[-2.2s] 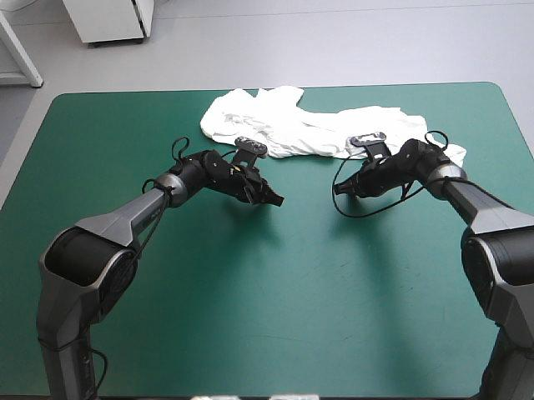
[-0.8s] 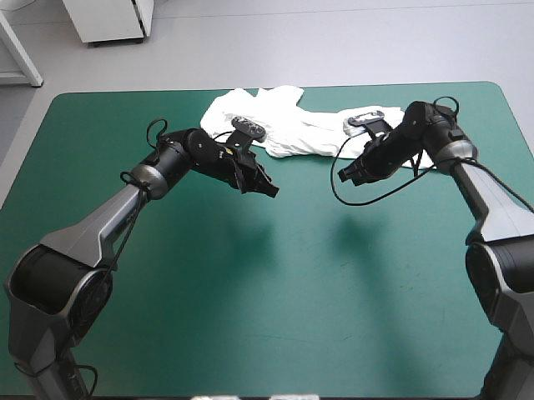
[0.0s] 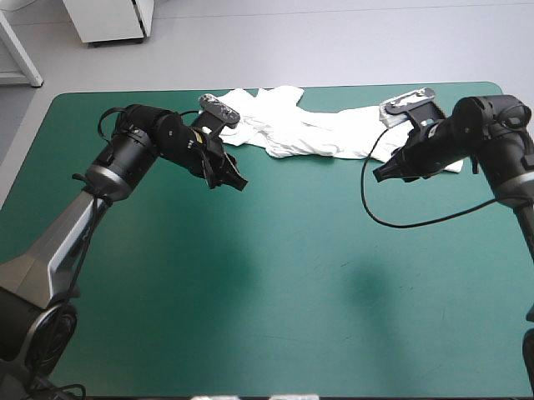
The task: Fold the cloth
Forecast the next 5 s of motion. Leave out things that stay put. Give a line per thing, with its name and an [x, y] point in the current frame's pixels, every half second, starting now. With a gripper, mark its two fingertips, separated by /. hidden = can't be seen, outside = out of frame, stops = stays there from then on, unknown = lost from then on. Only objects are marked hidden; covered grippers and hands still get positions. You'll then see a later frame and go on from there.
white t-shirt: [321, 129] [321, 129] [321, 129] [321, 129] [321, 129] [321, 129] [321, 129] [321, 129] [320, 129] [315, 132] [307, 130]
left gripper: [233, 177]/[229, 174] [197, 155]/[190, 152] [210, 139]/[190, 133] [221, 139]/[204, 133] [224, 139]/[207, 133] [221, 138]/[209, 135] [217, 138]/[212, 136] [216, 138]/[213, 137] [216, 139]/[212, 138] [208, 127]/[205, 126] [175, 75]/[172, 73]
right gripper: [393, 171]/[397, 169] [411, 169]/[417, 168] [419, 161]/[439, 158] [415, 157]/[438, 154] [416, 157]/[440, 153] [424, 156]/[447, 154] [432, 156]/[454, 155] [441, 156]/[454, 155] [441, 155]/[445, 155] [431, 133]/[435, 133] [441, 73]/[446, 72]

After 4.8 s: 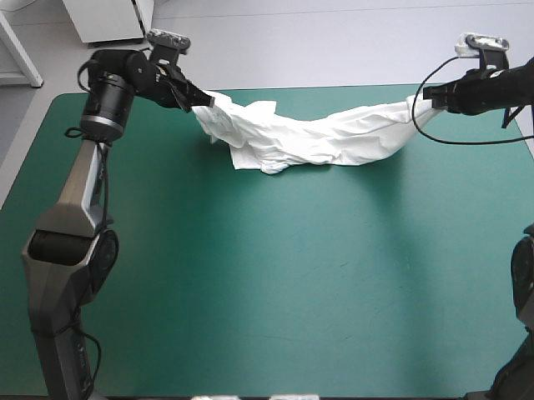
white t-shirt: [309, 136] [305, 119] [302, 156] [299, 194] [296, 233] [291, 233] [287, 233] stops
left gripper: [199, 102]/[195, 101] [135, 27]/[131, 24] [140, 51]/[136, 48] [146, 77]/[142, 75] [153, 103]/[148, 101] [175, 116]/[171, 115] [198, 130]/[194, 128] [192, 142]/[176, 137] [171, 197]/[147, 190] [172, 229]/[148, 223] [178, 238]/[157, 232]
right gripper: [429, 101]/[433, 100] [463, 25]/[468, 23] [448, 55]/[453, 52] [431, 87]/[436, 85] [415, 119]/[419, 117] [405, 137]/[410, 135] [395, 154]/[402, 153] [405, 155]/[424, 152] [423, 189]/[447, 185] [428, 204]/[455, 200] [419, 206]/[445, 202]

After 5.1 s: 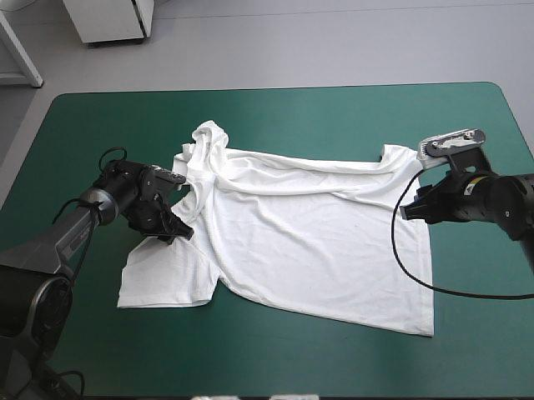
white t-shirt: [285, 233] [284, 230] [246, 217] [209, 204] [190, 198] stops
left gripper: [179, 239]/[159, 233] [165, 234]/[160, 233] [121, 188]/[117, 188] [86, 154]/[81, 153] [83, 145]/[71, 144] [120, 154]/[96, 150] [167, 208]/[142, 198] [196, 287]/[174, 271] [215, 311]/[197, 292] [216, 316]/[200, 299] [212, 312]/[205, 305]
right gripper: [416, 207]/[442, 202] [414, 207]/[441, 202] [394, 210]/[419, 202] [378, 215]/[401, 203] [372, 220]/[393, 206] [370, 219]/[391, 205] [371, 216]/[393, 203] [372, 218]/[395, 205] [372, 218]/[395, 204] [372, 216]/[394, 203] [363, 206]/[385, 193]

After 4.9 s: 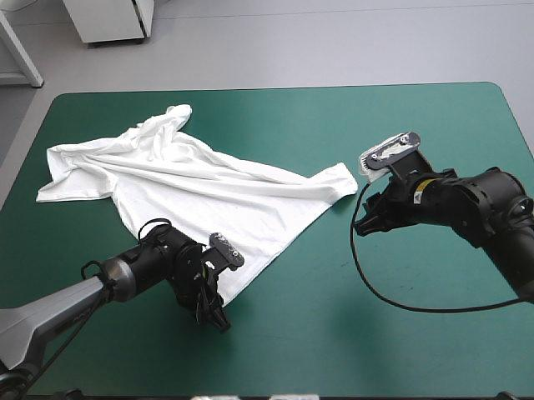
white t-shirt: [190, 198] [190, 198] [190, 198] [190, 198] [190, 198] [214, 184] [252, 165] [267, 132] [266, 92] [266, 51] [271, 56]
left gripper: [213, 313]/[205, 305] [207, 307]/[204, 303] [207, 307]/[204, 303] [207, 307]/[204, 303] [207, 307]/[204, 303] [201, 242]/[197, 239] [78, 126]/[72, 122] outside outside outside outside
right gripper: [370, 215]/[393, 202] [335, 173]/[355, 163] [333, 174]/[346, 167] [331, 175]/[338, 173] [331, 177]/[335, 175] [364, 147]/[368, 146] [468, 94]/[474, 90] outside outside outside outside

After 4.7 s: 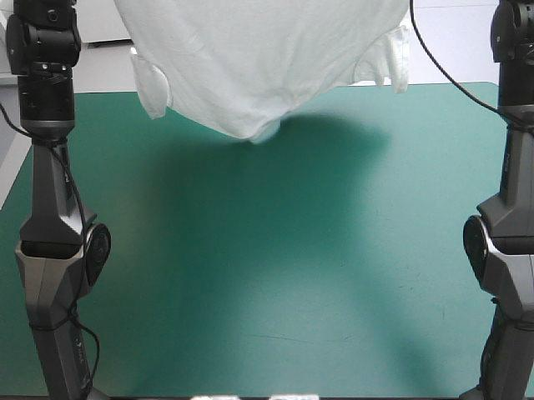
white t-shirt: [265, 38] [274, 66] [283, 95] [292, 124] [291, 162] [291, 198] [292, 231] [292, 243] stops
left gripper: outside outside outside [193, 138]/[189, 137] [173, 210]/[168, 209] [160, 276]/[156, 274] [154, 333]/[150, 332] [160, 318]/[138, 312] [174, 203]/[148, 197] [181, 209]/[158, 204] [182, 211]/[168, 208]
right gripper: outside outside outside [413, 130]/[417, 130] [417, 198]/[421, 197] [423, 267]/[427, 266] [430, 333]/[434, 332] [426, 304]/[451, 301] [415, 211]/[440, 209] [408, 202]/[433, 200] [403, 200]/[427, 197]

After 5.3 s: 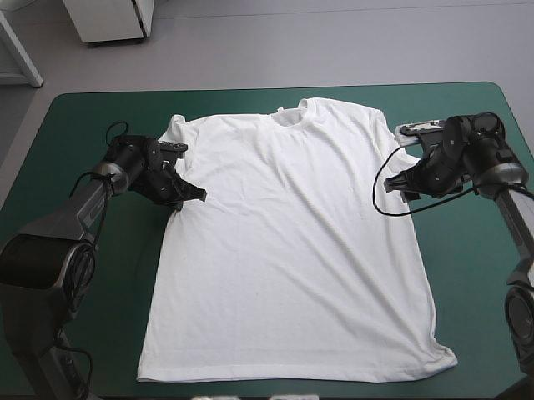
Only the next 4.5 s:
white t-shirt: [292, 243] [292, 243] [292, 243] [288, 240] [269, 210] [269, 155] [282, 113] [296, 60] [295, 134] [292, 174]
left gripper: [180, 208]/[176, 207] [180, 208]/[176, 207] [180, 207]/[176, 206] [170, 189]/[166, 189] [134, 119]/[130, 117] [95, 57]/[90, 55] [129, 30]/[125, 28] [157, 3]/[153, 1] [179, 100]/[175, 99] [172, 192]/[168, 190]
right gripper: [400, 197]/[423, 193] [396, 192]/[418, 189] [393, 207]/[412, 205] [379, 191]/[383, 190] [401, 138]/[405, 137] [437, 53]/[442, 51] [426, 7]/[431, 5] [436, 2]/[440, 0] [411, 104]/[415, 103] [407, 196]/[411, 195]

